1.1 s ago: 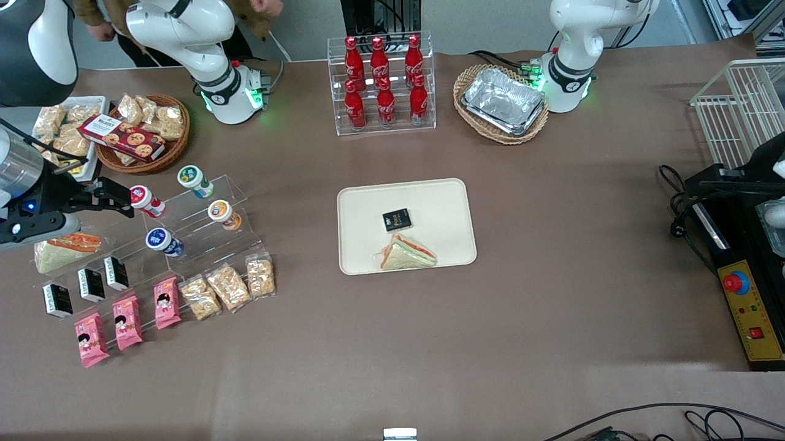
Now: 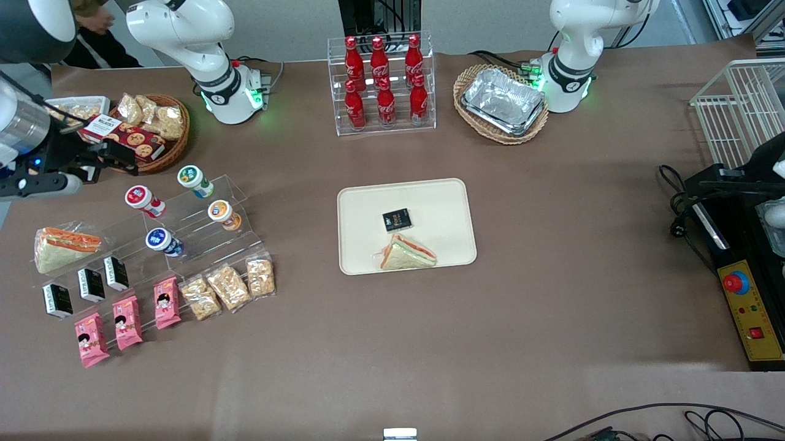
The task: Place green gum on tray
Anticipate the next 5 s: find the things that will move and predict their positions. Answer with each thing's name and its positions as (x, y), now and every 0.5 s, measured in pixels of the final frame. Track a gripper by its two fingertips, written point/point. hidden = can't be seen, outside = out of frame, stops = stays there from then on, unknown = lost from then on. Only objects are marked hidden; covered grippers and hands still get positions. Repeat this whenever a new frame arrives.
gripper: (90, 178)/(136, 173) (121, 173)/(163, 170) (147, 176)/(185, 173) (161, 176)/(198, 172) (167, 173)/(202, 169) (171, 178)/(207, 174) (176, 181)/(210, 176) (178, 179)/(211, 175) (184, 178)/(209, 174) (185, 178)/(206, 176) (164, 177)/(187, 174)

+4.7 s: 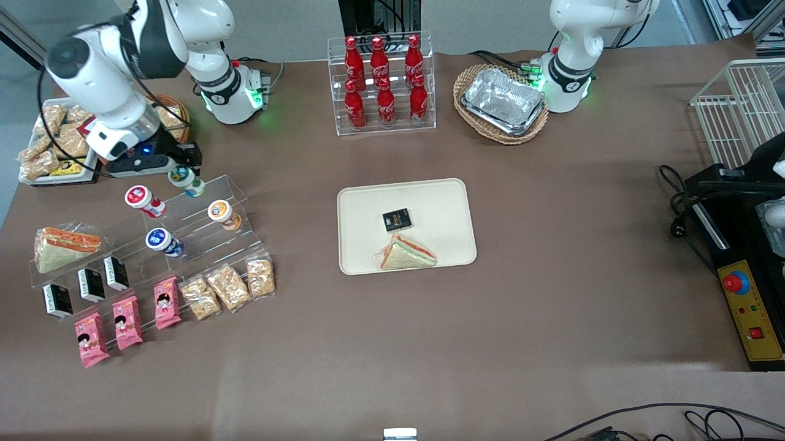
green-lidded gum bottle: (186, 181) (175, 180) (196, 180) (254, 186) (300, 194) (325, 198) (351, 202) (359, 204) stops
gripper: (177, 176)/(199, 174) (158, 176)/(182, 172) (176, 177)/(202, 174) (242, 175)/(266, 176) (309, 188)/(330, 193) (347, 200)/(364, 207) (354, 195)/(370, 201) (354, 196)/(370, 203) (348, 193)/(375, 204) (349, 195)/(376, 205) (345, 185)/(376, 196)

